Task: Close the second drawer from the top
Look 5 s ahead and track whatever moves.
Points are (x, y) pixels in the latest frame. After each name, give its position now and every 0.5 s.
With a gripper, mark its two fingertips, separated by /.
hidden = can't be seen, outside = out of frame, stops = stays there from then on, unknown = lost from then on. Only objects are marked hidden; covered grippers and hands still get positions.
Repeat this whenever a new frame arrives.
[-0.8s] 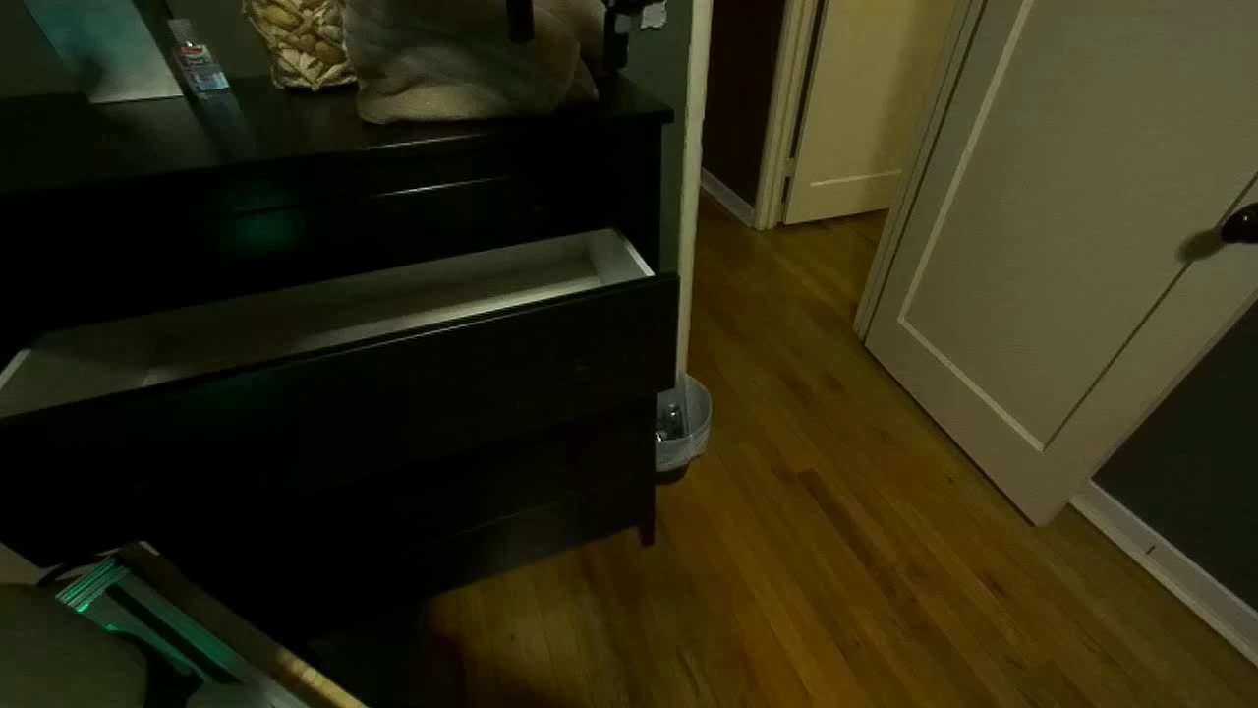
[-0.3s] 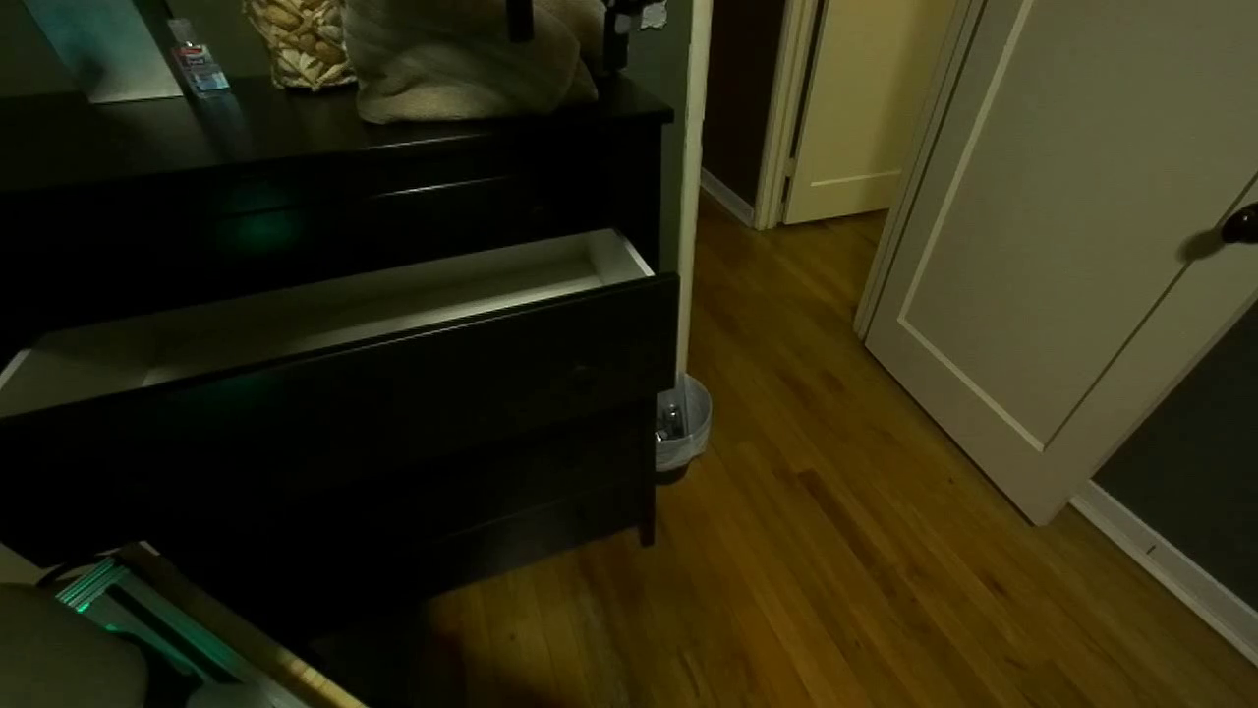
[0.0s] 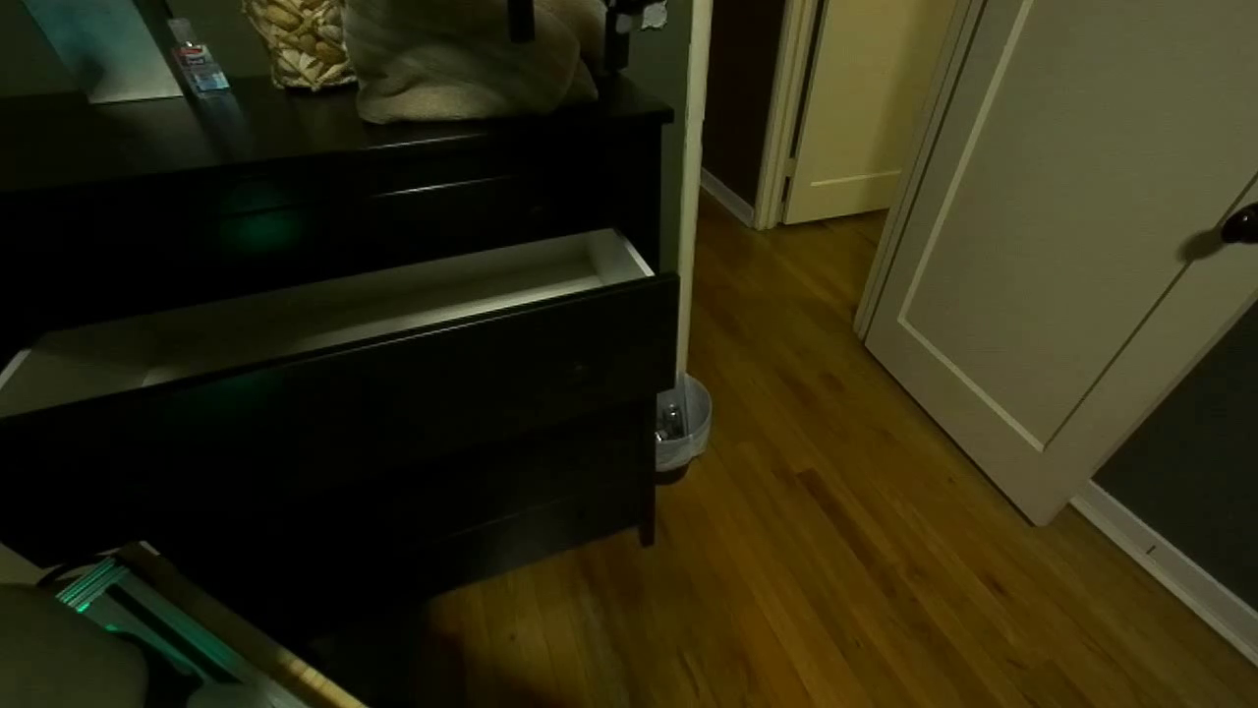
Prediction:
gripper: (619, 65)/(531, 42) (663, 139)/(566, 117) (687, 275)/(597, 256) (686, 292)/(598, 273) (672, 331)/(585, 313) (632, 402)/(545, 389) (575, 419)/(489, 412) (560, 384)/(476, 378) (550, 383)/(467, 378) (516, 386)/(437, 382) (474, 381)/(397, 373)

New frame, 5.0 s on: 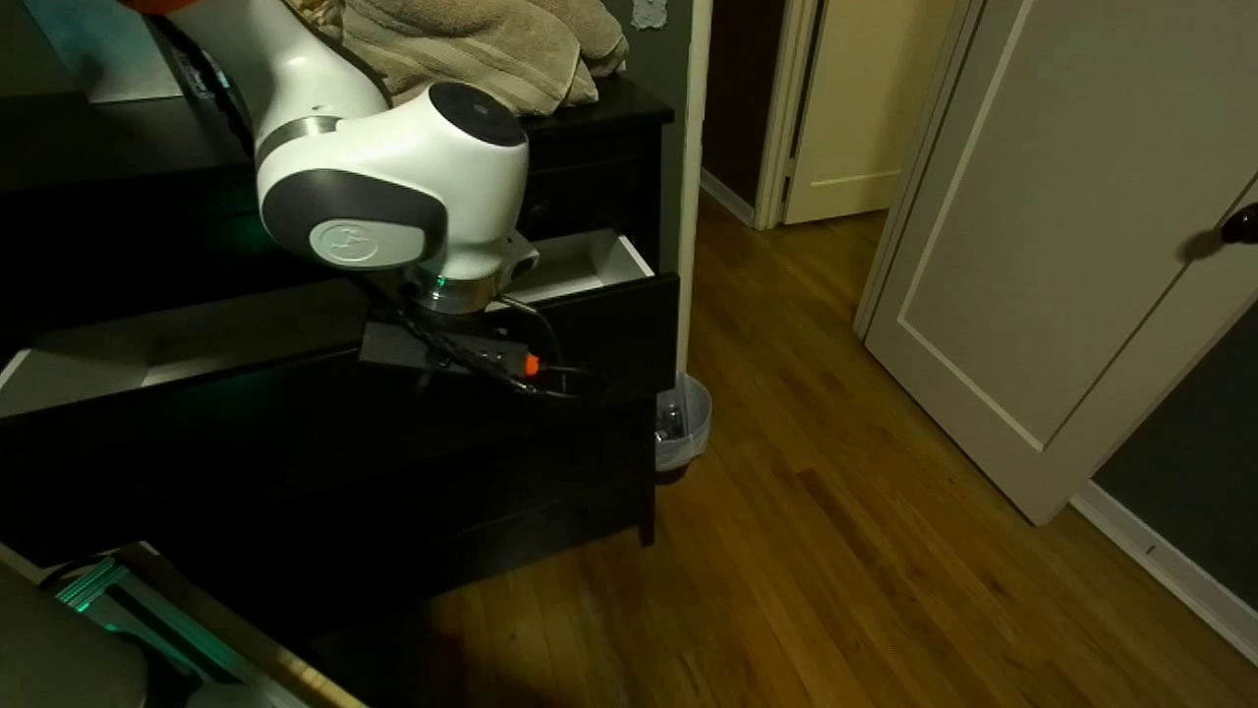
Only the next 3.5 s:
black dresser drawer: (354, 382) (349, 370) (344, 358) (340, 347) stops
gripper: (474, 381)/(397, 373) (441, 369)/(365, 366) (418, 347)/(345, 341) (413, 331)/(344, 322) (403, 325)/(337, 314) (405, 329)/(339, 318) (478, 319)/(413, 317) (556, 292)/(493, 303)

